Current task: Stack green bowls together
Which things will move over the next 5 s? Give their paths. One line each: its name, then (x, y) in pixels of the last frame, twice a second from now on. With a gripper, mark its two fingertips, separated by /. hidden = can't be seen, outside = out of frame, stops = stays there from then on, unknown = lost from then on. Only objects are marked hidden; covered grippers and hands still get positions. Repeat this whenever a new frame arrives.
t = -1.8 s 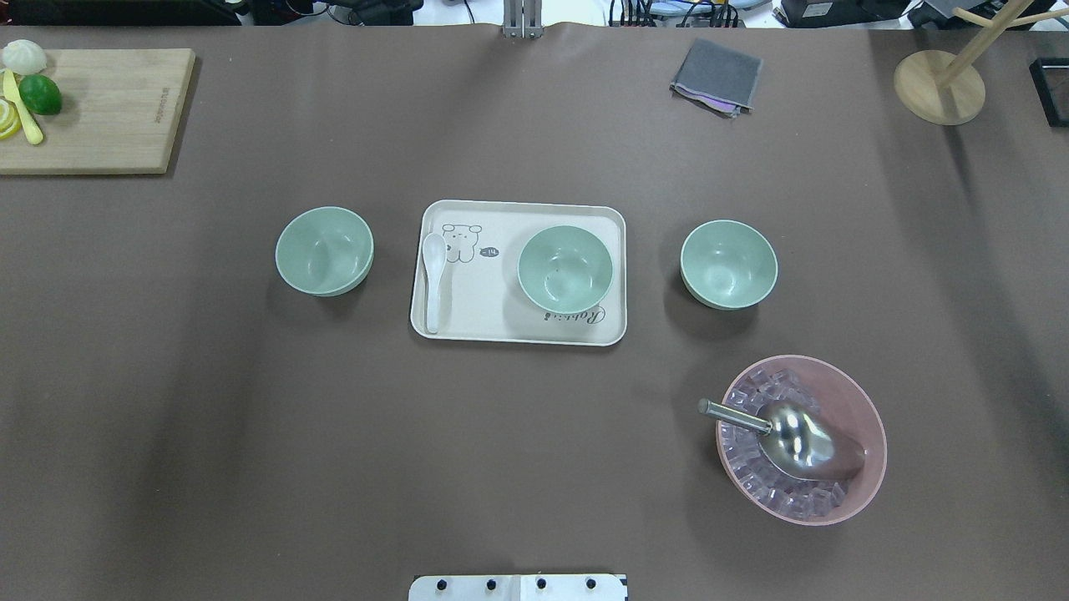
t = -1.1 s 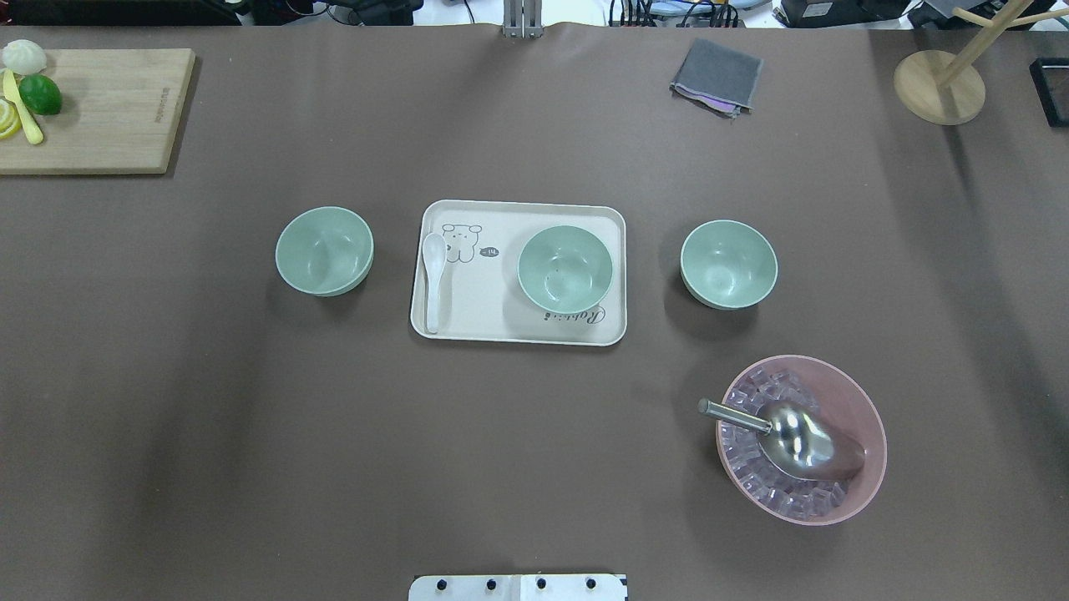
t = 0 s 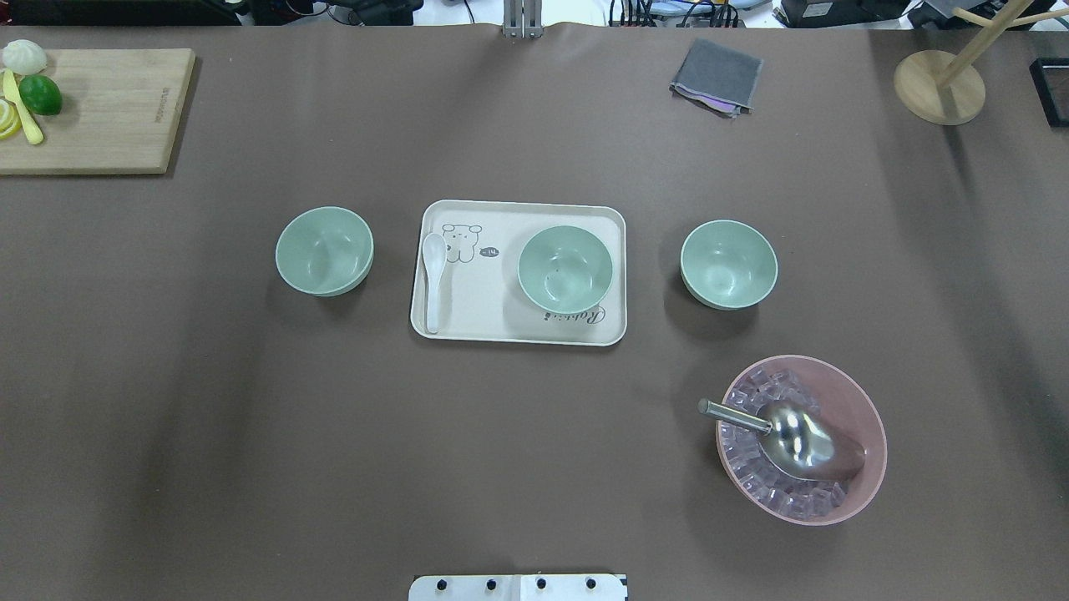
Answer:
robot's left gripper: outside outside outside outside outside (7, 156)/(70, 164) (209, 205)/(267, 197) (272, 233)/(329, 223) (266, 244)/(322, 235) (276, 251)/(315, 244) (296, 252)/(298, 252)
robot's right gripper: outside outside outside outside outside outside outside (1062, 194)/outside (1059, 193)/outside stops

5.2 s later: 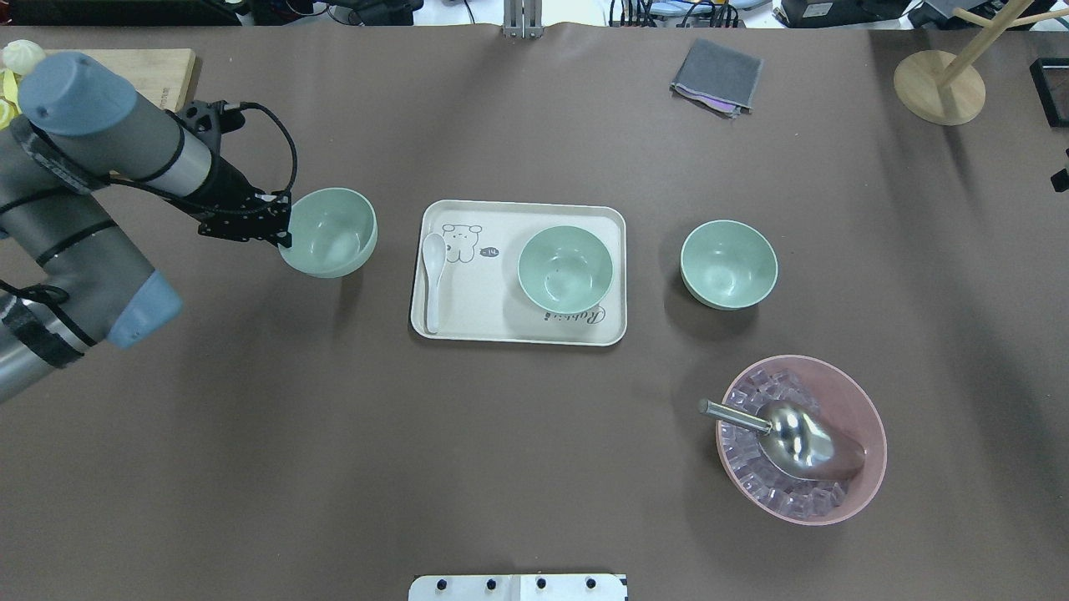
green bowl: (327, 232) (327, 195) (408, 176) (490, 205) (555, 223) (569, 232) (567, 237) (565, 242) (565, 251) (566, 263) (566, 264)
robot's left gripper: (284, 241)/(286, 240) (275, 209)/(278, 208) (365, 201)/(368, 199) (467, 236)/(469, 235) (507, 251)/(510, 249) (522, 259)/(524, 257) (525, 262)/(527, 261) (524, 266)/(526, 265) (514, 272)/(537, 258) (500, 271)/(554, 238) (488, 242)/(542, 206)
robot's right gripper: (1050, 191)/outside (992, 206)/(1055, 209) (875, 233)/(935, 240) (802, 245)/(861, 250) (753, 248)/(811, 251) (742, 256)/(799, 258) (741, 256)/(798, 259) (741, 257)/(798, 259) (742, 260)/(800, 262) (743, 273)/(796, 274) (753, 279)/(772, 279)

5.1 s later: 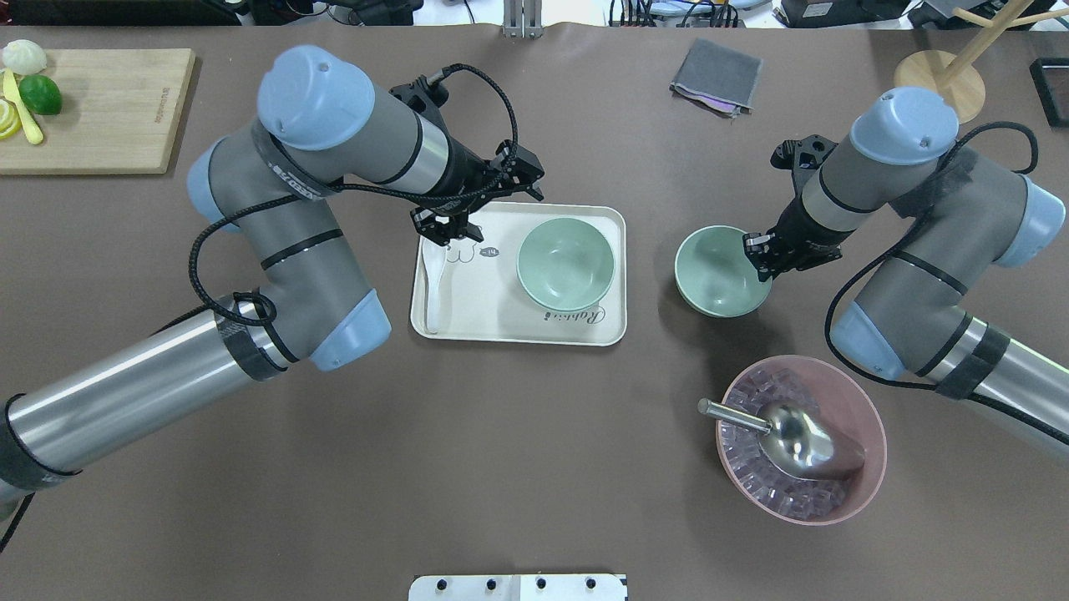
green bowl: (723, 272) (739, 214) (699, 196) (617, 213) (571, 232) (568, 237) (567, 243) (569, 253) stops
robot's left gripper: (480, 232)/(535, 195) (401, 202)/(455, 162) (332, 192)/(392, 163) (279, 181)/(342, 158) (263, 178)/(327, 156) (265, 181)/(328, 159) (266, 182)/(329, 160) (266, 182)/(330, 160) (257, 174)/(320, 153) (127, 133)/(199, 128) outside/(71, 138)
robot's right gripper: (756, 277)/(768, 278) (779, 230)/(781, 230) (743, 207)/(745, 207) (657, 231)/(659, 231) (610, 251)/(612, 252) (608, 254)/(610, 255) (610, 255)/(613, 256) (606, 244)/(632, 253) (645, 186)/(700, 213) (777, 155)/(839, 172) (964, 166)/(1039, 152)

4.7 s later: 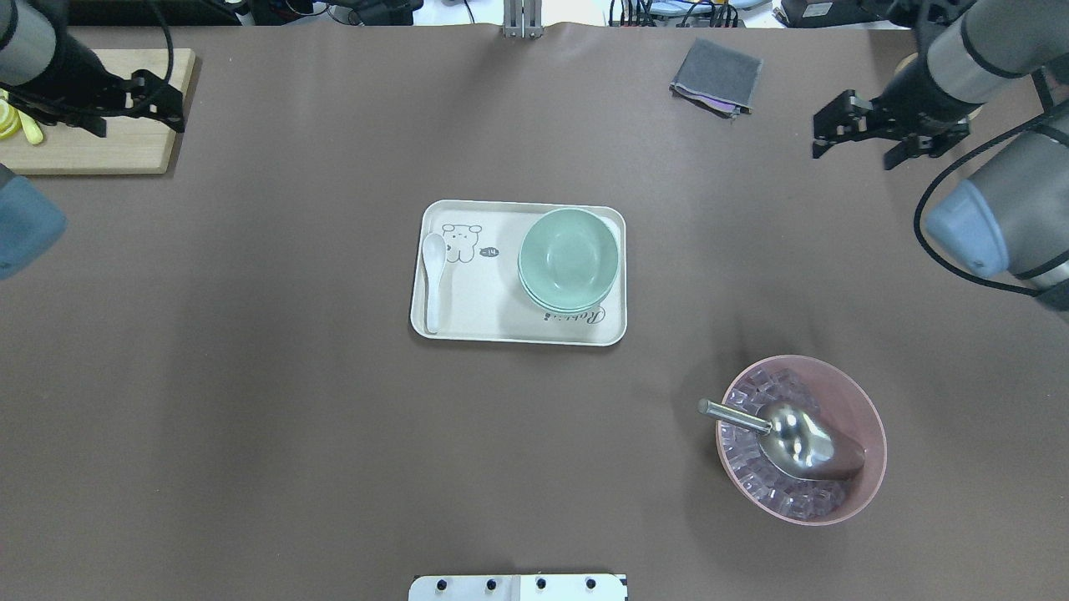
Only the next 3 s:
robot's left gripper: (76, 126)/(151, 125) outside outside outside outside stops
robot's right gripper: (841, 159)/(907, 164) (1033, 169)/outside outside outside outside outside outside

